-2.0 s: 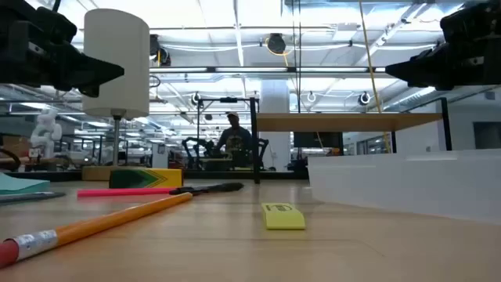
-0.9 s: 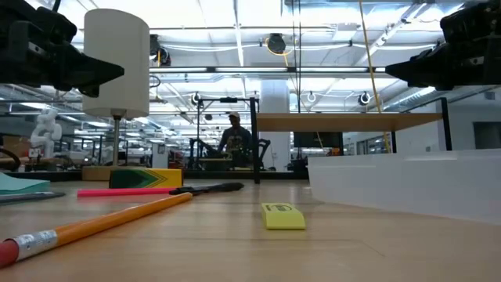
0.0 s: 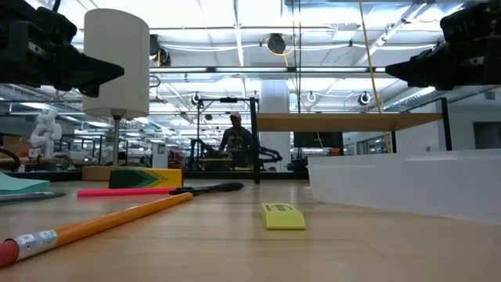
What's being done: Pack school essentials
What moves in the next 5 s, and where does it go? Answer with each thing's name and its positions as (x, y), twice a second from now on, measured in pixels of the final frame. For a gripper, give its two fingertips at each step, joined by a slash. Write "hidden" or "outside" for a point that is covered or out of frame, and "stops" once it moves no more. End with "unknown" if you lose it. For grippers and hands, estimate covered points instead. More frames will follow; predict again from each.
robot's left gripper: (122, 72)/(120, 71) (122, 72)/(120, 71) (122, 72)/(120, 71) (122, 72)/(120, 71) (122, 72)/(120, 71) (122, 72)/(120, 71) (122, 72)/(120, 71) (120, 44)/(119, 41) outside outside (162, 27)/(162, 27)

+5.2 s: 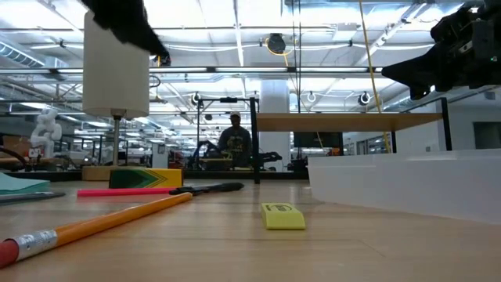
pink pencil: (147, 191) (147, 191) (147, 191) (147, 191) (147, 191) (149, 191) (150, 191) (151, 191) (153, 191) (157, 167) (187, 128)
robot's left gripper: (168, 61)/(168, 61) (165, 130)/(163, 132) (151, 178)/(149, 187) (150, 182)/(150, 190) (149, 192)/(149, 198) (146, 197)/(146, 199) (146, 197)/(146, 198) (143, 205)/(143, 208) (144, 205)/(144, 206) (157, 163)/(157, 164) (185, 126)/(185, 126)
robot's right gripper: (385, 78)/(385, 78) (385, 77)/(385, 77) (385, 76)/(385, 76) (385, 76)/(385, 76) (385, 76)/(385, 76) (385, 76)/(385, 76) (385, 76)/(385, 76) (385, 76)/(385, 76) (385, 76)/(385, 76) (383, 64)/(383, 64) (372, 83)/(370, 86)

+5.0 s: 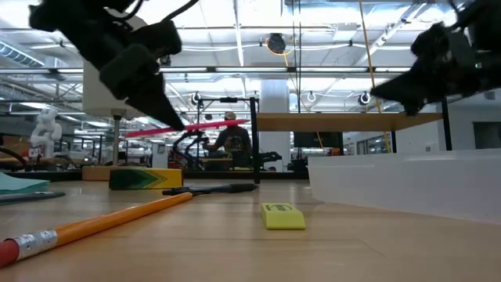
pink pencil: (187, 128) (219, 94) (226, 83) (227, 77) (228, 72) (229, 71) (231, 71) (232, 71) (232, 72) (237, 75) (274, 81)
robot's left gripper: (185, 126)/(185, 126) (217, 88)/(217, 88) (217, 80)/(216, 79) (219, 75)/(219, 75) (225, 72)/(224, 72) (226, 77)/(226, 76) (227, 76)/(227, 75) (229, 73)/(228, 73) (229, 74)/(228, 73) (231, 70)/(229, 69) (241, 45)/(241, 39)
robot's right gripper: (372, 83)/(370, 86) (322, 48)/(318, 54) (280, 54)/(280, 53) (276, 66)/(276, 63) (272, 54)/(272, 54) (273, 58)/(273, 58) (274, 59)/(273, 59) (275, 60)/(274, 59) (274, 59)/(274, 59) (275, 62)/(275, 62) (316, 50)/(316, 51)

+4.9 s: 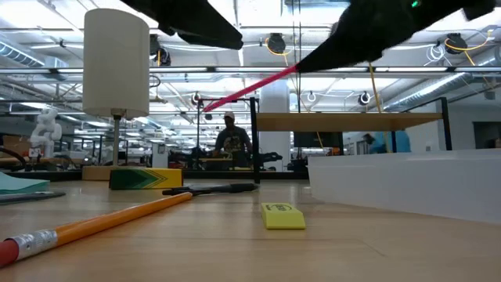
pink pencil: (258, 85) (339, 63) (371, 80) (404, 97) (423, 123) (422, 163) (420, 203) stops
robot's left gripper: (242, 45)/(241, 39) (241, 47)/(241, 41) (241, 50)/(242, 42) (241, 50)/(242, 42) (241, 50)/(242, 42) (241, 50)/(242, 42) (242, 49)/(243, 40) (242, 50)/(243, 40) (229, 65)/(230, 58) (223, 90)/(226, 86) (215, 158)/(223, 165)
robot's right gripper: (300, 63)/(300, 64) (393, 28)/(392, 29) outside (484, 39)/(482, 41) (484, 80)/(482, 82) (485, 108)/(482, 110) outside/(493, 119) (451, 82)/(441, 93) (378, 31)/(373, 38) (373, 28)/(369, 35) (374, 29)/(369, 34)

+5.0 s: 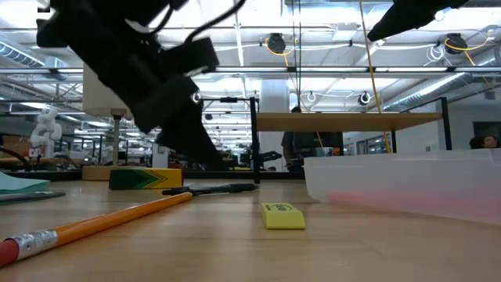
black pen: (211, 190) (211, 190) (217, 190) (221, 190) (228, 162) (236, 128) (243, 95) (245, 72) (248, 66) (251, 64) (259, 64)
robot's left gripper: (215, 158)/(223, 165) (214, 186)/(223, 192) (216, 193)/(219, 195) (217, 193)/(219, 195) (216, 183)/(217, 184) (227, 167)/(229, 168) (241, 101)/(242, 101) (243, 74)/(242, 73) (249, 66)/(249, 65) stops
robot's right gripper: (374, 29)/(369, 34) (374, 29)/(369, 34) (374, 29)/(369, 34) (374, 28)/(369, 34) (373, 29)/(369, 35) (346, 55)/(341, 65) (319, 65)/(313, 73) (293, 54)/(293, 56) (290, 49)/(290, 52) (289, 49)/(289, 50) (297, 47)/(296, 48)

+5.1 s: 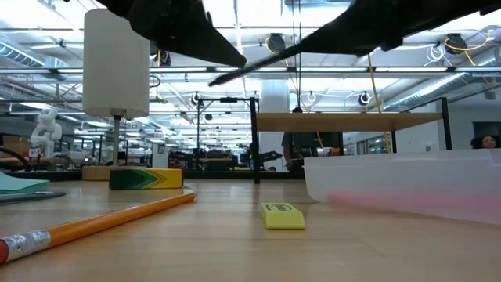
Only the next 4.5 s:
black pen: (261, 64) (322, 77) (396, 63) (439, 99) (416, 131) (418, 185) hidden hidden hidden hidden
robot's left gripper: (244, 62)/(244, 62) (223, 85)/(224, 87) (222, 87)/(224, 88) (222, 87)/(224, 88) (222, 87)/(224, 88) (222, 86)/(225, 87) (222, 86)/(225, 87) (222, 88)/(224, 87) (203, 83)/(200, 72) (160, 86)/(144, 60)
robot's right gripper: (304, 47)/(304, 48) (366, 45)/(364, 47) (448, 15)/(444, 20) (479, 53)/(475, 57) (443, 83)/(443, 85) (457, 103)/(454, 106) (475, 105)/(469, 111) (439, 90)/(433, 96) (403, 100)/(397, 100) (389, 98)/(385, 98)

